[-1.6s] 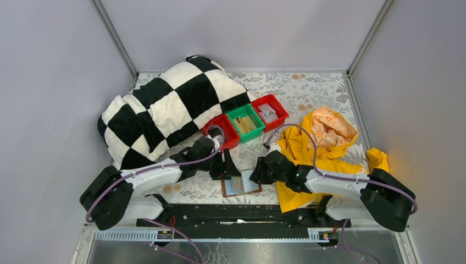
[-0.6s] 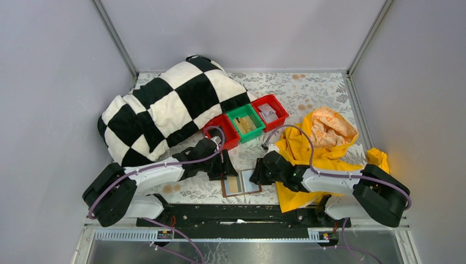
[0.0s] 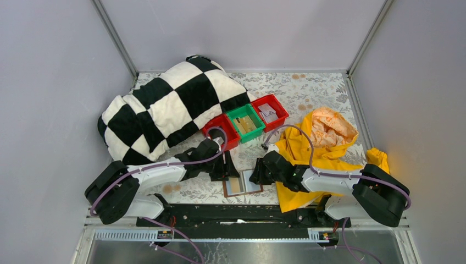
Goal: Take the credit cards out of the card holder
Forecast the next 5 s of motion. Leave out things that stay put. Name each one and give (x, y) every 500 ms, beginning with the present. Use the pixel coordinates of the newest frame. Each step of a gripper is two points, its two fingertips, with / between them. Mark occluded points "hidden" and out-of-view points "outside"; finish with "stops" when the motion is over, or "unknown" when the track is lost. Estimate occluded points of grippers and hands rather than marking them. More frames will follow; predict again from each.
brown card holder: (242, 183) (244, 183) (249, 186) (254, 189) (254, 189) (244, 189) stops
gold credit card: (234, 184) (240, 183) (247, 185) (255, 188) (265, 189) (255, 188) (250, 188) stops
robot's left gripper: (229, 179)/(240, 176) (235, 177)/(245, 174) (243, 178)/(252, 174) (253, 180)/(260, 177) (262, 187)/(269, 184) (253, 179)/(261, 176) (238, 180)/(247, 176) (232, 186)/(241, 183) (230, 175)/(240, 173) (236, 181)/(246, 179) (240, 189)/(250, 186)
robot's right gripper: (250, 179)/(254, 179) (249, 180)/(253, 179) (251, 176)/(255, 176) (264, 175)/(268, 175) (270, 178)/(275, 179) (260, 179)/(263, 179) (260, 172)/(264, 173) (254, 181)/(258, 181) (252, 183)/(255, 183) (248, 180)/(250, 180) (253, 182)/(257, 182)

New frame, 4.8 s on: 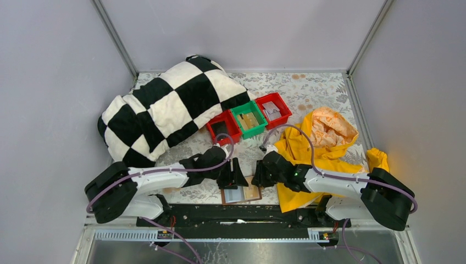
robot's left gripper: (238, 188)/(248, 185) (244, 188)/(254, 185) (245, 189)/(255, 187) (244, 184)/(253, 182) (244, 185)/(251, 183) (245, 186)/(249, 185) (246, 187)/(246, 187) (244, 188)/(246, 188) (246, 188)/(246, 188) stops

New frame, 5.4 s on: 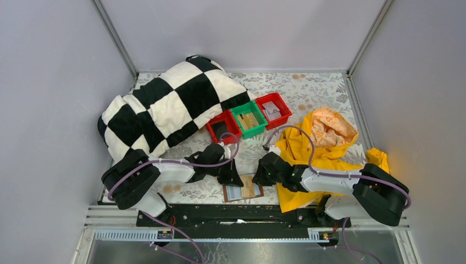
gold credit card: (247, 187) (247, 187) (246, 187) (242, 186) (234, 185) (233, 183) (236, 181) (239, 177) (245, 145) (247, 109) (247, 118)
robot's left gripper: (243, 186)/(244, 186) (242, 187)/(244, 187) (243, 186)/(243, 186) (237, 186)/(237, 186) (231, 186)/(231, 186) (228, 184)/(228, 184) (231, 181)/(231, 181) (232, 179)/(232, 179) (223, 171)/(230, 171) (213, 166)/(224, 164) (210, 164)/(221, 163)
robot's right gripper: (253, 180)/(254, 180) (252, 180)/(254, 180) (252, 180)/(253, 180) (252, 180)/(253, 180) (253, 180)/(256, 180) (239, 177)/(251, 175) (238, 182)/(244, 180) (238, 181)/(238, 180) (246, 145)/(246, 145) (247, 109)/(247, 109) (246, 120)/(253, 119)

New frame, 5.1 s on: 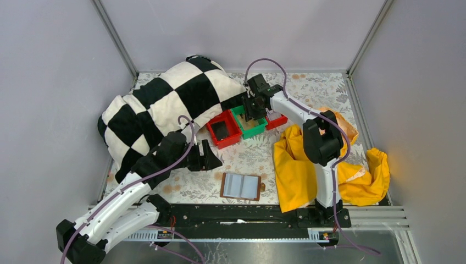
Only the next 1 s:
robot's left gripper: (210, 164)/(222, 163) (214, 165)/(225, 165) (207, 151)/(221, 151)
robot's right gripper: (246, 120)/(254, 118) (258, 103)/(269, 101) (278, 129)/(299, 127)

